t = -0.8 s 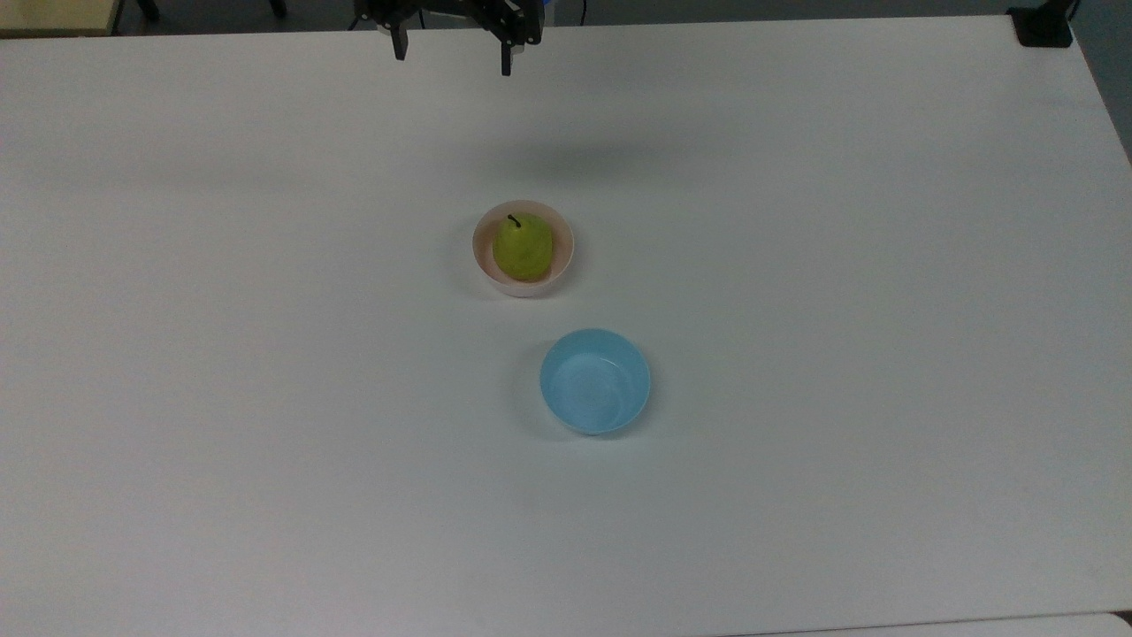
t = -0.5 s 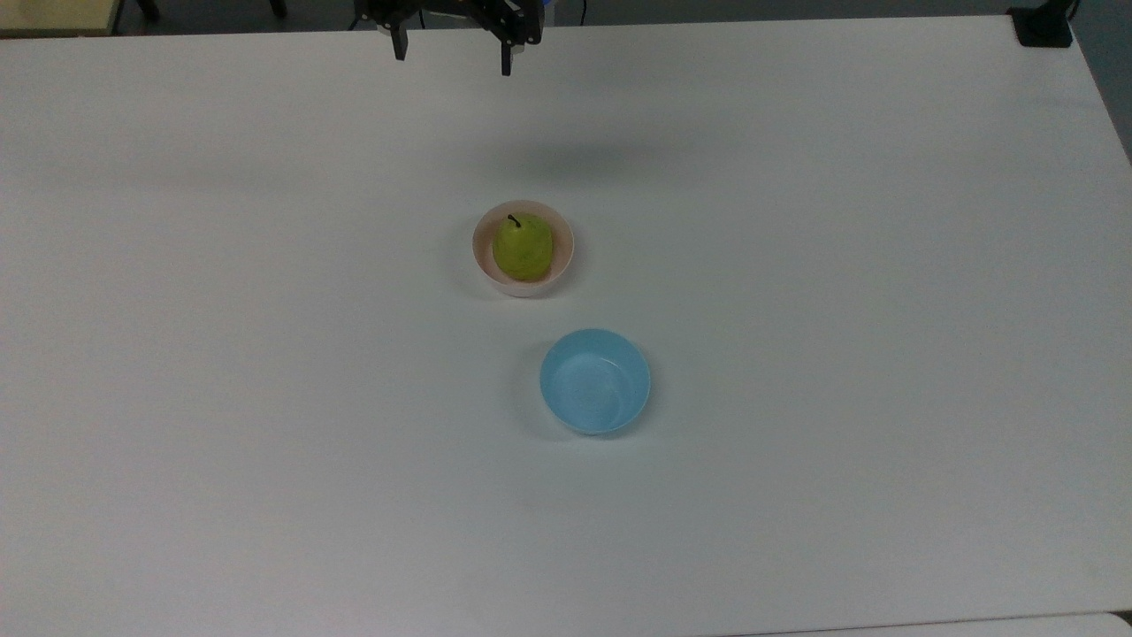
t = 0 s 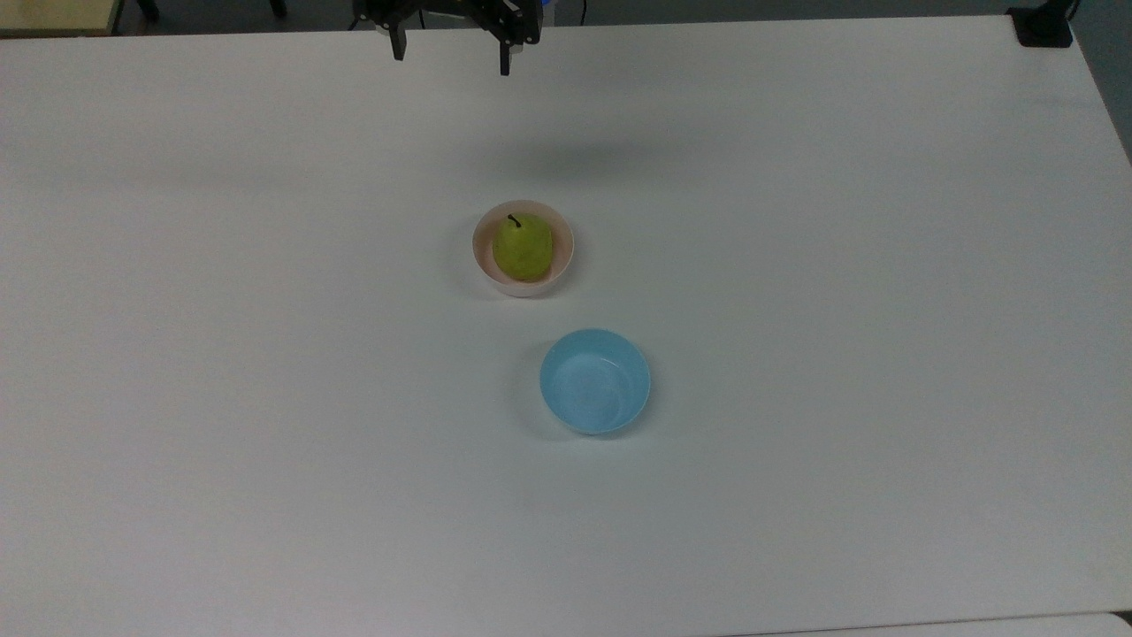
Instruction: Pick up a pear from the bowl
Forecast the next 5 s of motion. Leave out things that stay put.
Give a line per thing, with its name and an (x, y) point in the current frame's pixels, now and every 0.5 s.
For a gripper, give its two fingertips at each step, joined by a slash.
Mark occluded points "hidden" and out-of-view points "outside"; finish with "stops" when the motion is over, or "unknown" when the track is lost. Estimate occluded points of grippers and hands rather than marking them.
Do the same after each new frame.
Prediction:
black two-finger gripper: (398, 58)/(504, 74) (380, 52)/(487, 66) (364, 42)/(472, 57) (364, 43)/(472, 57) (381, 61)/(487, 68) (406, 91)/(508, 91) (451, 161)/(545, 151) (471, 202)/(559, 190) (482, 232)/(563, 220) (484, 245)/(559, 234) (498, 251)/(554, 240)

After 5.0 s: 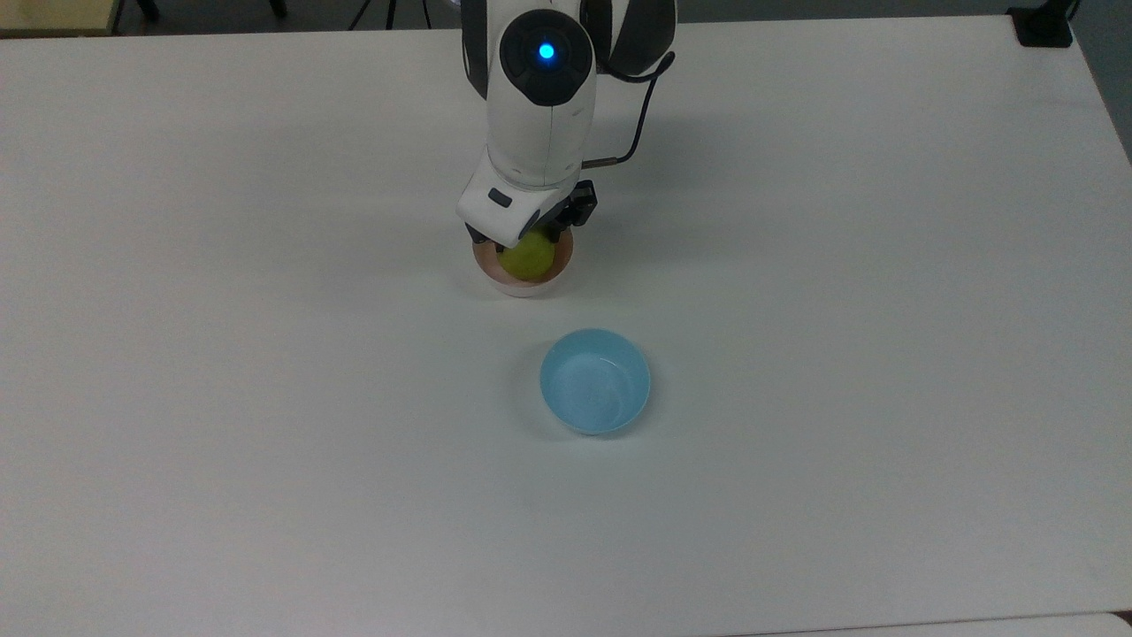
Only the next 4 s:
green pear: (527, 246) (527, 239) (505, 213) (420, 182) (313, 204) (311, 238) (312, 255) stops
black two-finger gripper: (499, 251)/(554, 241) (499, 246)/(554, 235) (476, 218)/(534, 210) (389, 183)/(453, 181) (276, 202)/(343, 206) (276, 235)/(339, 238) (262, 244)/(340, 248) (323, 212)/(417, 216) (402, 137)/(503, 144)

